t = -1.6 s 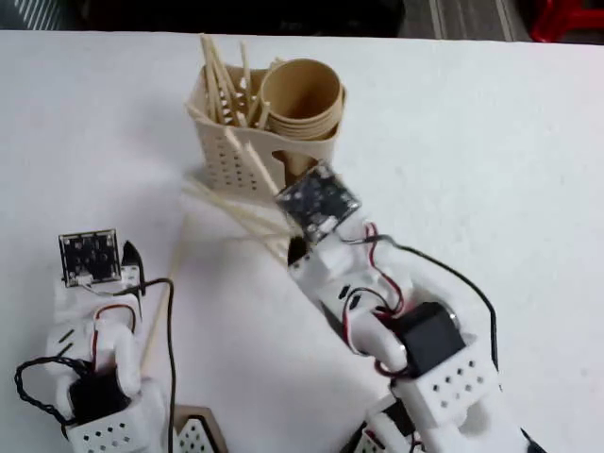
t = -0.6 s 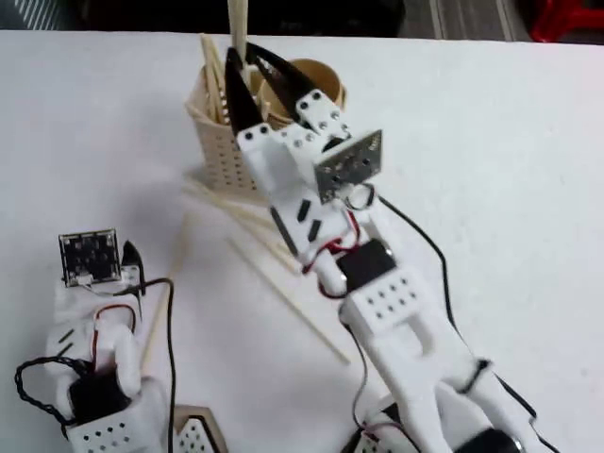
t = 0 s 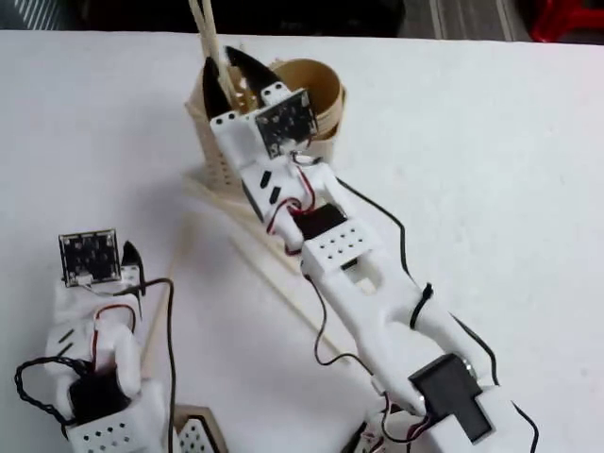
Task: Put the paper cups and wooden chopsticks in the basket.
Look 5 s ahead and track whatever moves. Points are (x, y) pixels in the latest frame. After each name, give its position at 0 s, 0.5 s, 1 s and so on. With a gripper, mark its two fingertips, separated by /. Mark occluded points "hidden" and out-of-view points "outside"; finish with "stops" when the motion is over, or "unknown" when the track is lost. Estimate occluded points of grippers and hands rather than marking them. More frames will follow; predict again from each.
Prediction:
wooden chopstick: (212, 52) (219, 82) (226, 111) stops
wooden chopstick: (219, 59) (235, 87) (251, 115) stops
wooden chopstick: (243, 225) (243, 225) (243, 225) (243, 225) (243, 225) (241, 232) (239, 240) (236, 245) (233, 249) (229, 249) (223, 247)
wooden chopstick: (255, 218) (255, 218) (255, 218) (255, 218) (255, 218) (253, 226) (251, 233) (249, 240) (247, 245) (244, 249) (240, 252)
right gripper: (210, 58)/(227, 47) (242, 148)/(266, 132) (275, 238)/(304, 217) (271, 245)/(298, 223) (268, 253)/(293, 229) (269, 258)/(288, 236) (270, 262)/(286, 243) (273, 266)/(292, 247) (265, 272)/(283, 254) (258, 273)/(272, 258) (251, 271)/(259, 259)

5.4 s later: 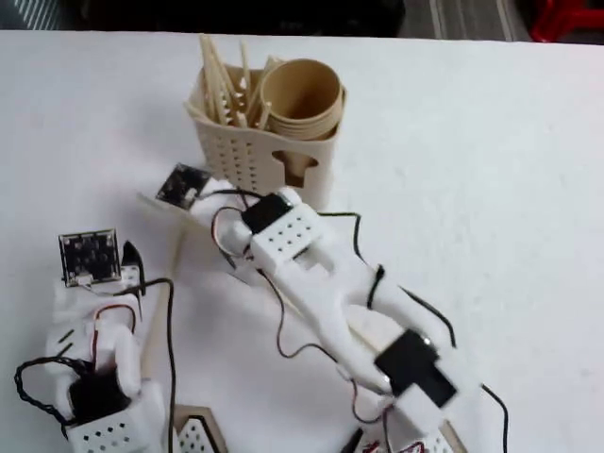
wooden chopstick: (211, 235) (168, 120) (208, 45) (220, 49) (233, 89) (225, 108) (219, 110) stops
wooden chopstick: (232, 243) (207, 168) (217, 76) (226, 71) (247, 90) (248, 110) (245, 117) stops
right gripper: (248, 263)/(257, 254) (206, 178)/(217, 168) (193, 49)/(213, 43) (208, 50)/(226, 45) (220, 69)/(252, 55) (254, 174)/(288, 155) (274, 265)/(304, 243) (279, 307)/(306, 284) (278, 306)/(306, 284) (278, 306)/(306, 283) (275, 325)/(302, 301)

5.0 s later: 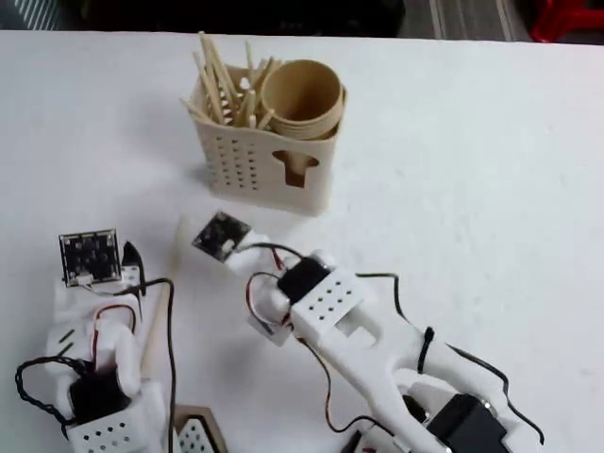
wooden chopstick: (287, 303) hidden (268, 317) (264, 318) (260, 319) (256, 318) stops
left gripper: (117, 243)/(127, 242) (117, 243)/(127, 242) (117, 243)/(127, 242) (117, 243)/(127, 242) (117, 243)/(127, 242) (117, 243)/(127, 242) (117, 243)/(127, 242) (123, 242)/(135, 241) (128, 243)/(162, 253) (169, 251)/(203, 281) (225, 273)/(236, 313)
right gripper: (275, 325)/(302, 301) (284, 320)/(302, 302) (269, 321)/(281, 308) (277, 333)/(289, 319) (285, 345)/(297, 330) (290, 352)/(301, 336) (284, 337)/(296, 322) (288, 303)/(302, 292) (359, 255)/(374, 250) (422, 231)/(435, 232) (448, 229)/(461, 232)

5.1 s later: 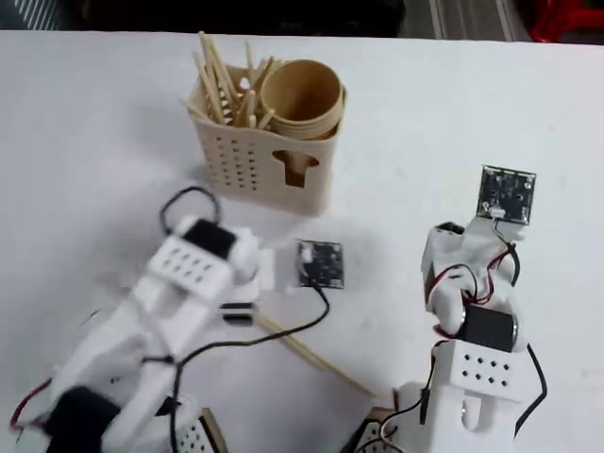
wooden chopstick: (301, 344) (302, 332) (288, 299) (264, 252) (241, 206) (236, 74) (216, 40) (253, 66) (255, 107) stops
left gripper: (236, 278)/(242, 320) (258, 304)/(259, 323) (259, 289)/(259, 298) (245, 246)/(248, 255) (231, 204)/(237, 212) (206, 117)/(215, 122) (210, 33)/(222, 37) (243, 80)/(252, 82) (175, 107)/(212, 110) (128, 201)/(171, 207) (139, 244)/(176, 256)

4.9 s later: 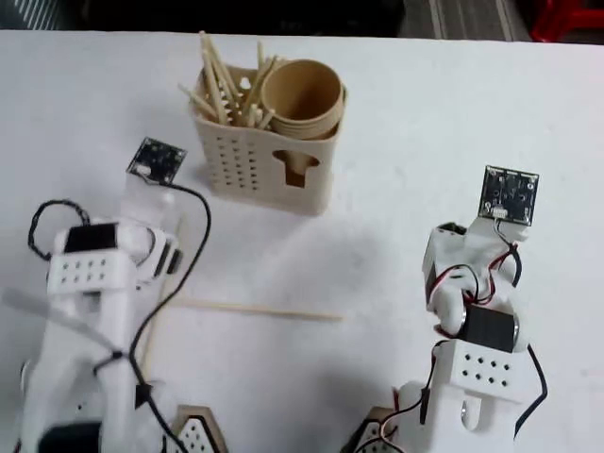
wooden chopstick: (164, 295) (157, 293) (150, 291) hidden (139, 196) hidden hidden hidden (220, 106) stops
left gripper: (138, 243)/(177, 256) (146, 246)/(172, 255) (154, 249)/(167, 254) (129, 230)/(140, 233) (142, 170)/(153, 173) (193, 37)/(205, 38) (218, 17)/(249, 18) (203, 71)/(243, 82) (191, 149)/(232, 172) (211, 236)/(239, 269) (229, 278)/(244, 314)
right gripper: (454, 229)/(466, 232) (454, 229)/(466, 232) (454, 229)/(466, 232) (454, 229)/(466, 232) (454, 229)/(466, 232) (446, 228)/(458, 231) stops

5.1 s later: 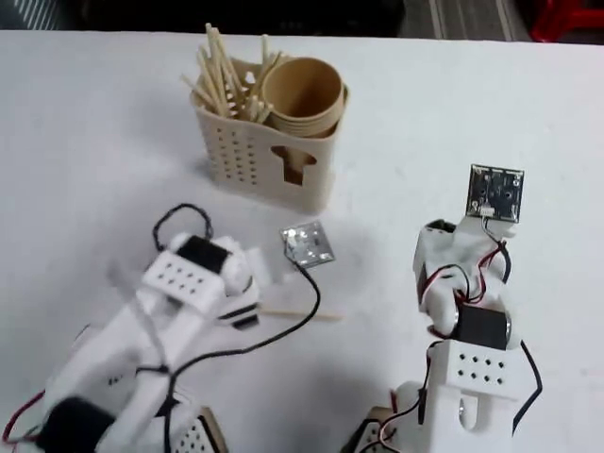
wooden chopstick: (252, 310) (250, 298) (248, 281) (245, 255) (237, 180) (228, 105) (221, 45) hidden (225, 108) stops
left gripper: (232, 287)/(245, 323) (248, 294)/(252, 305) (238, 278)/(243, 289) (237, 252)/(243, 262) (231, 170)/(239, 178) (225, 88)/(236, 93) (220, 28)/(235, 31) (217, 54)/(245, 59) (195, 90)/(226, 98) (177, 129)/(203, 136) (166, 168)/(183, 171)
right gripper: (443, 226)/(455, 229) (443, 226)/(455, 229) (443, 226)/(455, 229) (441, 228)/(453, 231) (441, 228)/(453, 231) (441, 227)/(454, 230) (442, 226)/(454, 229) (442, 226)/(454, 229) (442, 226)/(454, 229) (436, 229)/(449, 231) (428, 233)/(439, 235)

